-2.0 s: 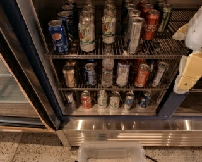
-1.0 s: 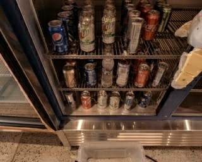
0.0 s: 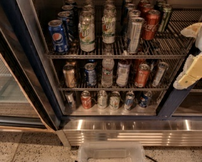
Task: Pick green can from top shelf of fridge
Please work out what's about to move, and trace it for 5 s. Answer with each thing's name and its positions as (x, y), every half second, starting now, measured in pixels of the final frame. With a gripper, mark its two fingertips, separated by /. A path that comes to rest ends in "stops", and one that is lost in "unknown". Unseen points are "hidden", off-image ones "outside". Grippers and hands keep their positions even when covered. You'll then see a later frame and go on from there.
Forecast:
robot gripper with yellow fingers: (176, 87)/(181, 33) (173, 89)/(182, 37) (167, 93)/(182, 44) (161, 90)/(183, 43) (160, 88)/(184, 42) (157, 81)/(186, 40) (156, 75)/(189, 38) (153, 71)/(186, 38) (150, 68)/(181, 38) (149, 64)/(177, 39) (152, 59)/(178, 39)

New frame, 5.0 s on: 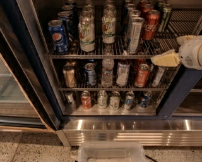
robot gripper with yellow fingers: (152, 59)/(178, 39) (156, 55)/(174, 41) (158, 53)/(171, 43) (153, 57)/(179, 38) (152, 55)/(179, 36) (151, 51)/(178, 35) (151, 47)/(176, 33) (151, 47)/(173, 35) (153, 45)/(169, 36) (157, 42)/(166, 38) (155, 44)/(169, 36)

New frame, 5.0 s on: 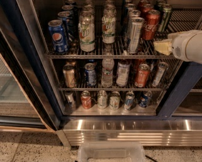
robot gripper with yellow fingers: (155, 44)/(169, 36) (148, 49)/(179, 32) (150, 48)/(177, 33) (155, 44)/(169, 37) (160, 40)/(163, 39) (160, 40)/(163, 39) (160, 40)/(163, 39) (159, 36)/(162, 35) (161, 32)/(163, 31) (163, 29)/(166, 28) (164, 29)/(166, 28)

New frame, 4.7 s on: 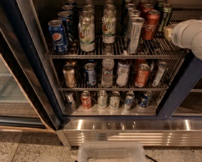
robot gripper with yellow fingers: (164, 29)/(167, 28) (164, 29)/(166, 28) (164, 28)/(166, 28) (163, 29)/(167, 27) (164, 28)/(166, 28) (164, 28)/(166, 27) (163, 26)/(165, 25) (161, 25)/(165, 23) (159, 26)/(168, 22) (161, 25)/(168, 21) (165, 22)/(171, 19)

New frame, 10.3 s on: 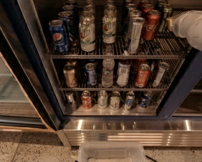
robot gripper with yellow fingers: (167, 20)/(173, 18) (168, 19)/(172, 18) (168, 19)/(171, 18) (169, 19)/(171, 18) (169, 18)/(172, 17) (170, 18)/(173, 16) (168, 24)/(170, 22) (163, 33)/(166, 31) (165, 37)/(168, 36) (170, 40)/(173, 38) (168, 44)/(171, 42)

